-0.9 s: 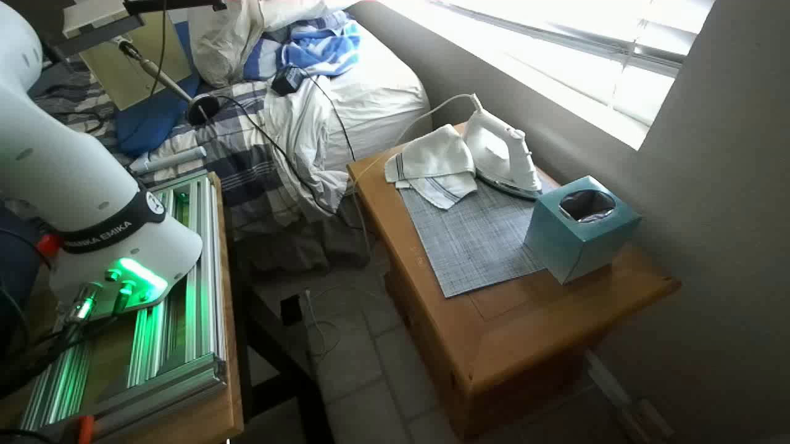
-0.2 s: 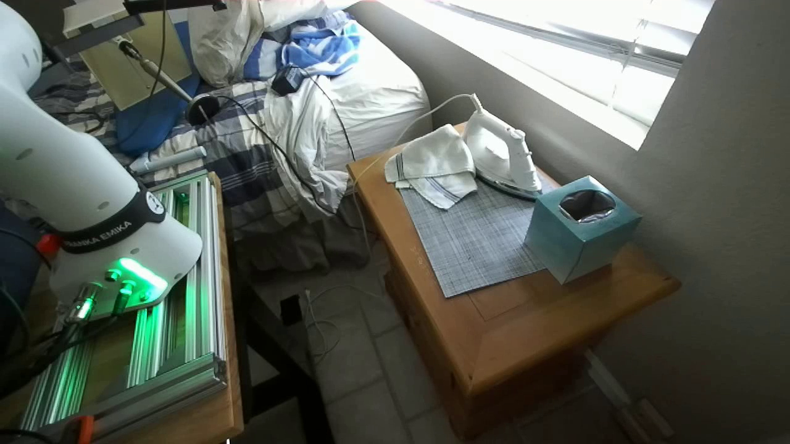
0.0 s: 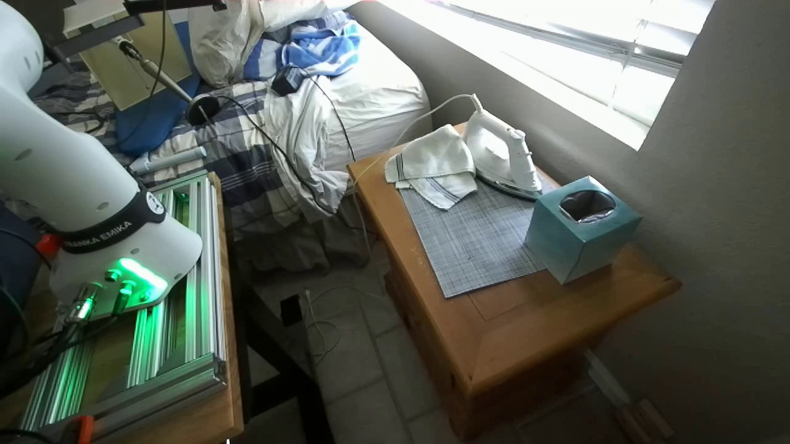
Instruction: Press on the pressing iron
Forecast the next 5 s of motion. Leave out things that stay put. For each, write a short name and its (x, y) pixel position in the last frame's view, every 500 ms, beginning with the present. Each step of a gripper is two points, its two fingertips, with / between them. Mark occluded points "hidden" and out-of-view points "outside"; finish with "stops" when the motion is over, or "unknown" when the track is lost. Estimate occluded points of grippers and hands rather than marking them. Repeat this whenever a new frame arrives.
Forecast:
gripper: outside outside outside outside outside (525, 27)/(505, 19) (529, 68)/(527, 67) (534, 73)/(534, 73) (524, 97)/(524, 97) (517, 116)/(517, 116) (519, 122)/(518, 122)

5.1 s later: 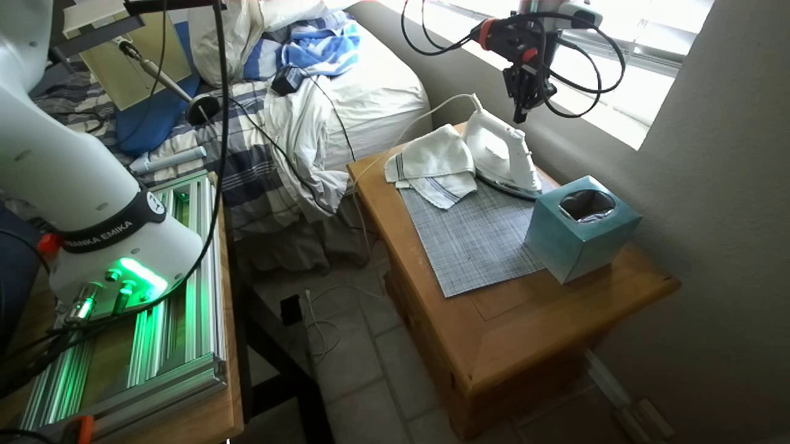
gripper: (519, 122)/(519, 122) (526, 124)/(525, 124) (527, 130)/(527, 130) (526, 132)/(525, 132) (524, 132)/(524, 132) (527, 132)/(526, 132) (515, 135)/(514, 135) (514, 135)/(514, 135) (536, 118)/(536, 118) (529, 91)/(521, 84) (527, 80)/(503, 68)

